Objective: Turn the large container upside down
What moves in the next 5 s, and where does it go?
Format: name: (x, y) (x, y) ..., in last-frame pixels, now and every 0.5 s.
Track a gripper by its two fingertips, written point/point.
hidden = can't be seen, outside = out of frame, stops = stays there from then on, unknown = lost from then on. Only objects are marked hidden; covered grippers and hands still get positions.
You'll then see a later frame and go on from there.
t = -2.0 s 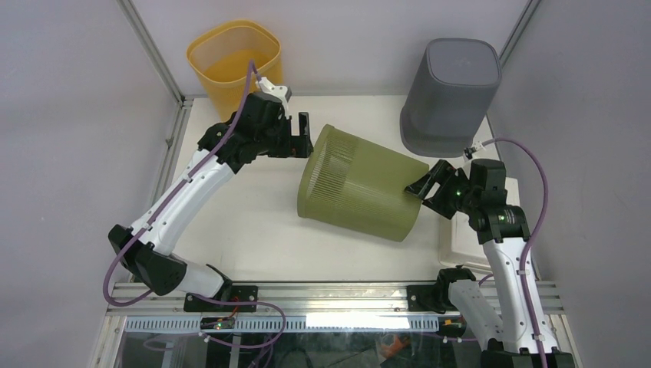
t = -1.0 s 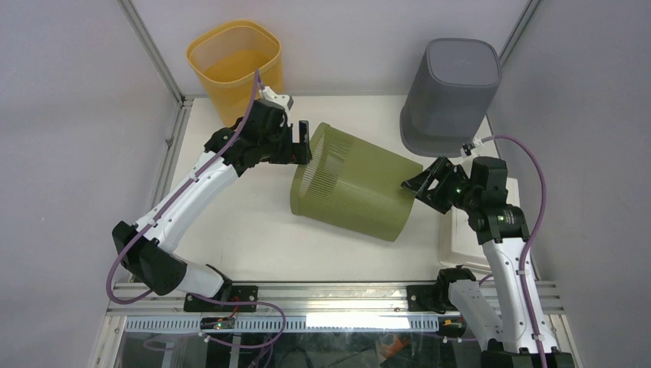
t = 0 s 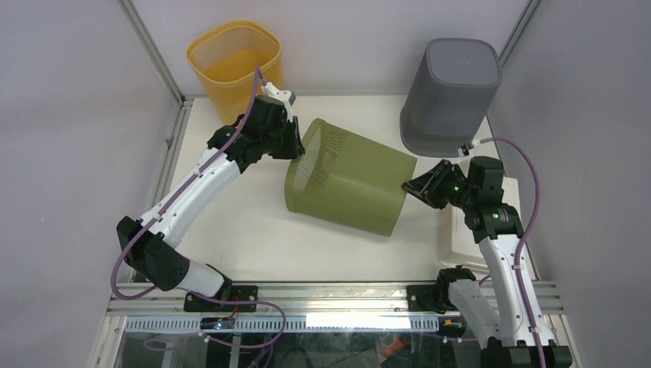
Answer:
olive green bin: (349, 177) (375, 167) (384, 163) (367, 156) (356, 152) (356, 152) (358, 130) (361, 100) stops
robot's left gripper: (298, 152)/(303, 152) (303, 153)/(308, 153) (314, 165)/(321, 165) (308, 172)/(315, 173) (305, 177)/(312, 177) (275, 118)/(292, 116) (259, 117)/(284, 112) (236, 106)/(271, 97) (226, 78)/(258, 71) (227, 63)/(259, 60) (248, 77)/(269, 76)
robot's right gripper: (403, 184)/(406, 187) (409, 143)/(411, 146) (395, 131)/(396, 134) (366, 127)/(369, 131) (371, 113)/(385, 119) (344, 214)/(358, 211) (333, 168)/(352, 170) (333, 151)/(352, 152) (371, 193)/(392, 195) (373, 199)/(394, 203) (370, 197)/(391, 202)

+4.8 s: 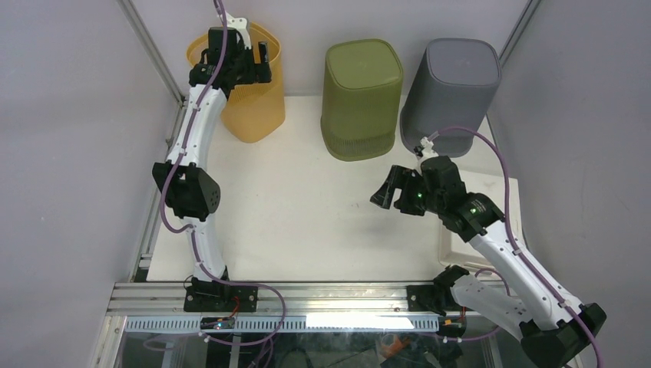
yellow-orange bin: (240, 79) (231, 89) (244, 111) (286, 148) (313, 175) (328, 186) (327, 187) (327, 186) stops
robot's left gripper: (242, 75)/(269, 73) (257, 79)/(264, 79) (259, 85)/(260, 85) (274, 118)/(275, 118) (295, 142)/(296, 141) (299, 152)/(299, 152) (294, 167)/(305, 158) (266, 149)/(290, 141) (259, 150)/(286, 146) (258, 160)/(284, 155) (262, 158)/(287, 153)
robot's right gripper: (372, 198)/(393, 203) (369, 196)/(390, 200) (369, 195)/(390, 200) (380, 176)/(401, 183) (373, 196)/(384, 206) (375, 203)/(385, 215) (373, 198)/(383, 211) (374, 190)/(385, 202) (375, 194)/(387, 207) (373, 194)/(384, 207) (372, 183)/(380, 196)

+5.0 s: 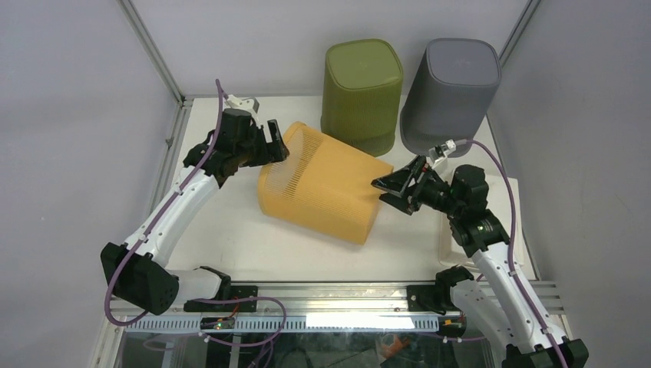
yellow-orange bin: (322, 183) (324, 182) (325, 181) (322, 178) (319, 175) (321, 183) (331, 208) (341, 231) (341, 231) (310, 204) (305, 197)
robot's left gripper: (262, 157)/(287, 153) (272, 156)/(296, 152) (273, 156)/(297, 152) (274, 156)/(298, 152) (271, 146)/(296, 143) (271, 145)/(296, 142) (290, 175)/(313, 172) (287, 139)/(313, 136) (277, 114)/(304, 117) (285, 132)/(307, 138) (289, 153)/(311, 158)
robot's right gripper: (372, 182)/(379, 195) (377, 163)/(380, 171) (374, 190)/(385, 208) (363, 188)/(373, 203) (356, 173)/(368, 186) (334, 146)/(342, 152) (306, 160)/(317, 163) (351, 174)/(374, 170) (372, 211)/(397, 207) (326, 157)/(350, 163) (375, 157)/(399, 159)

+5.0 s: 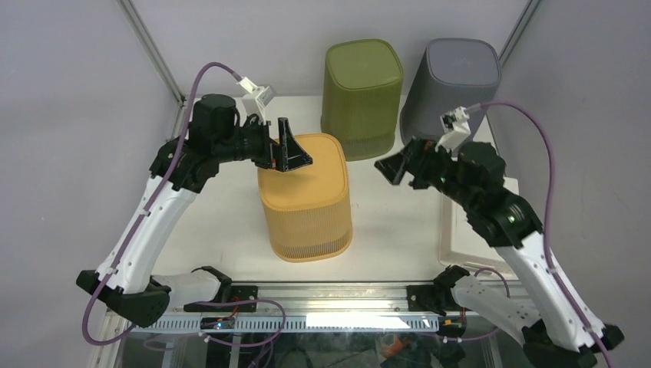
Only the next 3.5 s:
yellow-orange bin: (305, 196) (306, 190) (307, 192) (287, 165) (272, 141) (270, 140) (263, 130) (259, 126)
robot's left gripper: (289, 154)/(312, 159) (279, 118)/(307, 117) (278, 107)/(306, 106) (265, 92)/(292, 92) (270, 117)/(297, 115) (292, 152)/(321, 155) (269, 165)/(300, 168) (257, 153)/(286, 149)
robot's right gripper: (376, 161)/(400, 163) (371, 224)/(391, 224) (341, 233)/(356, 237) (285, 170)/(302, 181) (324, 182)/(347, 189) (378, 198)/(406, 204) (375, 201)/(403, 206) (377, 193)/(406, 197)

